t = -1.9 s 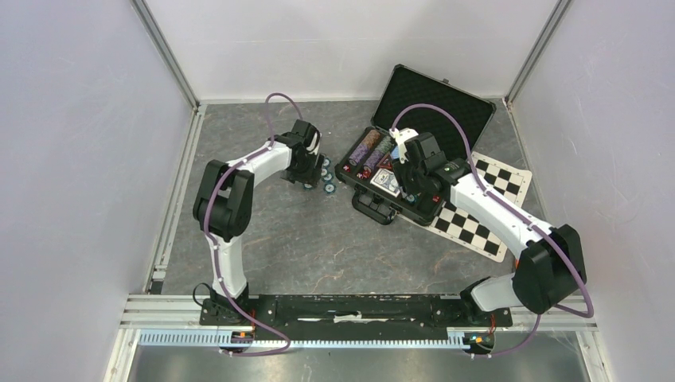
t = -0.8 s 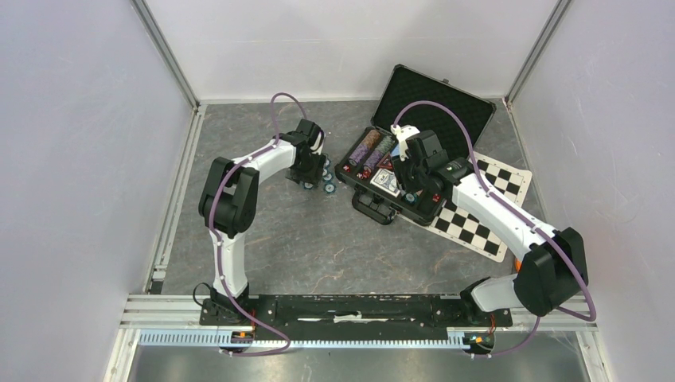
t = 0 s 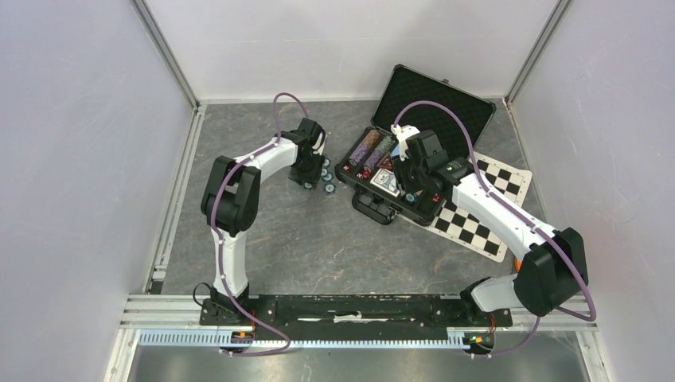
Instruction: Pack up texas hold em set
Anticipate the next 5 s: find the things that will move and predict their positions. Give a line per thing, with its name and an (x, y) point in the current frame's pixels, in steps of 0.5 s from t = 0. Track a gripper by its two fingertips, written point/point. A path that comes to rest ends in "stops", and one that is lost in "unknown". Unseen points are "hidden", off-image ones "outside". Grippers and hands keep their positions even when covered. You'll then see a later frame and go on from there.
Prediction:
teal poker chip: (308, 185) (308, 185) hidden (408, 276) (422, 306) stops
teal poker chip: hidden hidden hidden hidden hidden hidden (315, 170) (315, 170) (315, 179) (314, 196) (314, 198)
teal poker chip: (323, 172) (323, 172) (323, 172) hidden hidden hidden (323, 172) (323, 172) (322, 182) (322, 202) (322, 205)
robot's left gripper: (302, 184)/(314, 187) (303, 184)/(313, 186) (317, 168)/(326, 171) (350, 176)/(359, 181) (325, 183)/(349, 189) (300, 174)/(326, 177) (300, 145)/(324, 146) (320, 151)/(331, 152) (315, 181)/(322, 182) (314, 166)/(323, 168) (305, 149)/(314, 150)
robot's right gripper: (398, 185)/(409, 181) (395, 185)/(406, 181) (379, 158)/(388, 158) (372, 160)/(382, 164) (403, 203)/(428, 204) (404, 218)/(430, 219) (389, 180)/(414, 179) (389, 176)/(413, 174) (385, 178)/(408, 177) (383, 179)/(406, 178) (388, 181)/(411, 181)

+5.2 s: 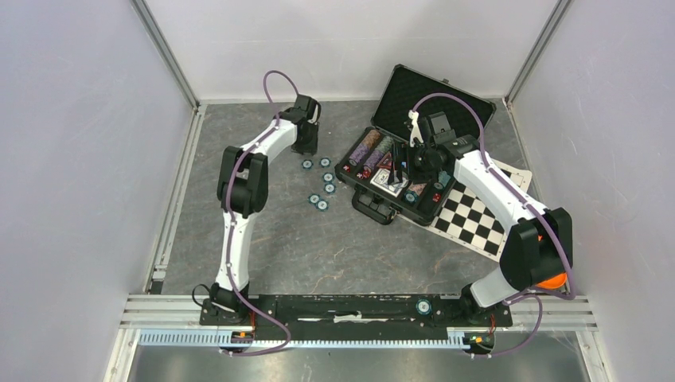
teal poker chip: (307, 165) (319, 199) (322, 207) (322, 207) (323, 209) (324, 213) stops
teal poker chip: (314, 198) (304, 214) (301, 219) stops
teal poker chip: (325, 163) hidden hidden (325, 163) (321, 181) (317, 203) (316, 208) (316, 208) (316, 208) (313, 211) (306, 214)
teal poker chip: (330, 188) (330, 188) (330, 188) (330, 188) (332, 190) (333, 193) (333, 193) (333, 193) (335, 194) (345, 203) (345, 203)
robot's left gripper: (304, 154)/(313, 154) (303, 197)/(311, 198) (308, 170)/(318, 171) (323, 151)/(331, 152) (321, 169)/(327, 171) (317, 199)/(324, 201) (325, 170)/(334, 171) (328, 173)/(335, 174) (326, 174)/(334, 176) (313, 204)/(320, 207) (297, 188)/(307, 189)
robot's right gripper: (389, 182)/(412, 182) (388, 180)/(411, 180) (388, 180)/(410, 180) (391, 182)/(413, 183) (392, 182)/(414, 182) (390, 180)/(411, 181) (389, 181)/(410, 183) (389, 181)/(410, 182) (389, 181)/(410, 182) (389, 184)/(409, 186) (342, 185)/(360, 178)

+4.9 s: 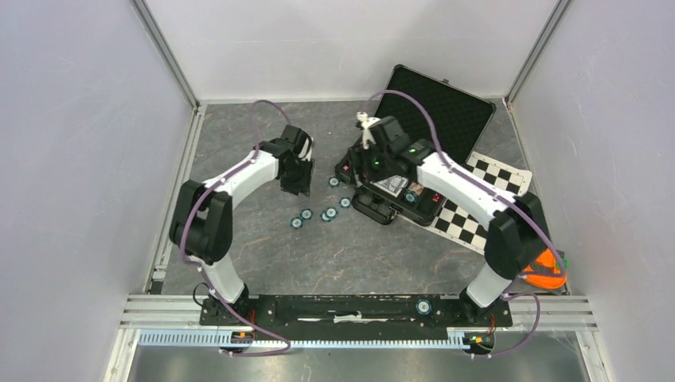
teal poker chip: (331, 212) (331, 212) (331, 212) (331, 212) (331, 212) (331, 212) (331, 212) (331, 212) (331, 212) (331, 212) (347, 222)
teal poker chip: (334, 181) (334, 181) (334, 181) (334, 181) (336, 184) (344, 198) (352, 212) (355, 223) stops
teal poker chip: (345, 203) (345, 203) (345, 203) (345, 203) (345, 204) (345, 212) (345, 220) (342, 225) stops
robot's left gripper: (299, 193)/(308, 195) (272, 184)/(286, 180) (276, 184)/(290, 180) (278, 183)/(291, 179) (274, 183)/(288, 179) (273, 183)/(287, 179) (279, 199)/(291, 194) (288, 214)/(299, 211) (307, 218)/(317, 215) (288, 214)/(298, 209) (286, 221)/(296, 216)
robot's right gripper: (352, 182)/(370, 176) (320, 198)/(343, 193) (327, 179)/(350, 185) (324, 168)/(346, 173) (331, 177)/(347, 175) (338, 180)/(347, 178) (348, 206)/(355, 205) (349, 213)/(358, 211) (328, 191)/(337, 187) (325, 201)/(332, 197) (338, 218)/(344, 213)

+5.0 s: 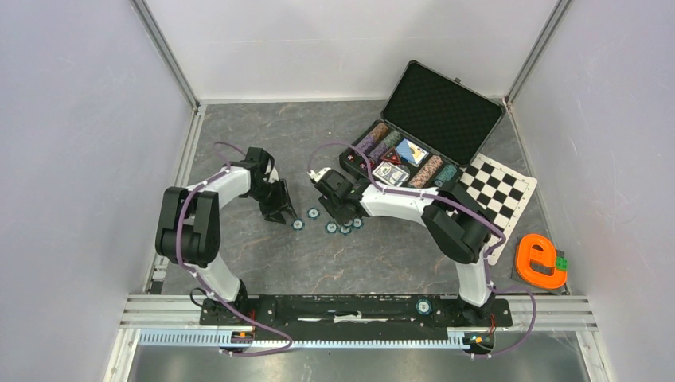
teal poker chip: (297, 224) (316, 225) (316, 225) (317, 226) (317, 228) stops
teal poker chip: (313, 213) (313, 213) (313, 213) (317, 215) (327, 218) (336, 222) stops
robot's left gripper: (286, 222)/(296, 217) (311, 230)/(320, 227) (276, 214)/(286, 208) (271, 215)/(282, 208) (275, 214)/(287, 207) (275, 203)/(301, 199) (261, 195)/(288, 188) (273, 193)/(299, 188) stops
robot's right gripper: (340, 219)/(346, 214) (330, 198)/(337, 194) (306, 197)/(314, 192) (308, 212)/(314, 206) (329, 213)/(336, 206) (359, 210)/(380, 194) (350, 218)/(366, 205) (341, 223)/(355, 211) (344, 229)/(356, 220) (346, 225)/(354, 219) (352, 221)/(360, 215)

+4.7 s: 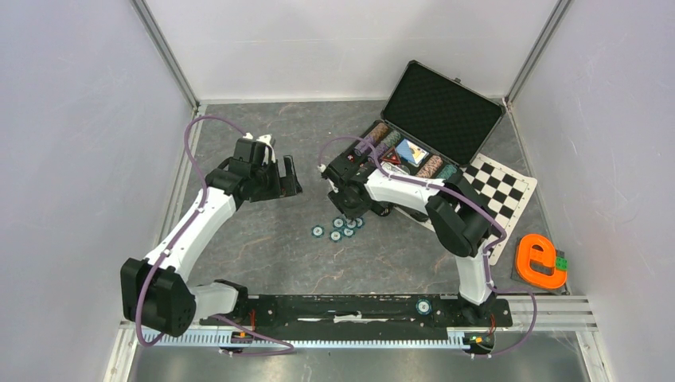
robot's left gripper: (273, 195)/(300, 190) (274, 195)/(301, 190) (274, 195)/(301, 190) (275, 195)/(302, 190) (275, 195)/(302, 190) (275, 195)/(302, 191) (276, 196)/(303, 191) (277, 198)/(303, 194) (277, 198)/(303, 193) (278, 201)/(304, 196) (292, 222)/(317, 222)
robot's right gripper: (349, 221)/(357, 216) (349, 224)/(364, 213) (343, 224)/(361, 214) (349, 226)/(363, 218) (354, 224)/(365, 219) (351, 224)/(368, 215) (345, 219)/(365, 212) (352, 220)/(369, 217) (350, 220)/(370, 217) (350, 217)/(370, 213) (365, 211)/(387, 211)

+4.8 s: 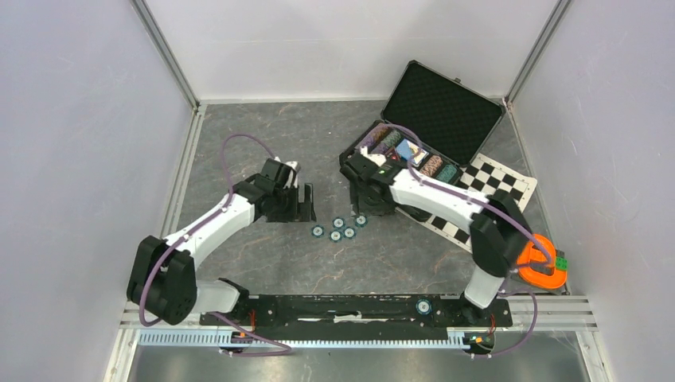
teal poker chip: (317, 231) (317, 231) (317, 231) (317, 231) (318, 231) (320, 231) (323, 224) (343, 212) hidden hidden hidden
robot's left gripper: (288, 219)/(314, 219) (302, 221)/(325, 225) (306, 227)/(327, 231) (309, 227)/(326, 231) (311, 229)/(328, 232) (315, 230)/(327, 232) (317, 220)/(330, 221) (342, 210)/(354, 212) (355, 212)/(367, 215) (354, 216)/(367, 219) (350, 214)/(368, 219)
robot's right gripper: (359, 214)/(381, 213) (386, 198)/(409, 200) (394, 197)/(417, 198) (399, 195)/(422, 195) (401, 194)/(424, 194) (402, 194)/(425, 195) (401, 192)/(424, 193) (404, 191)/(427, 192) (412, 186)/(435, 188) stops

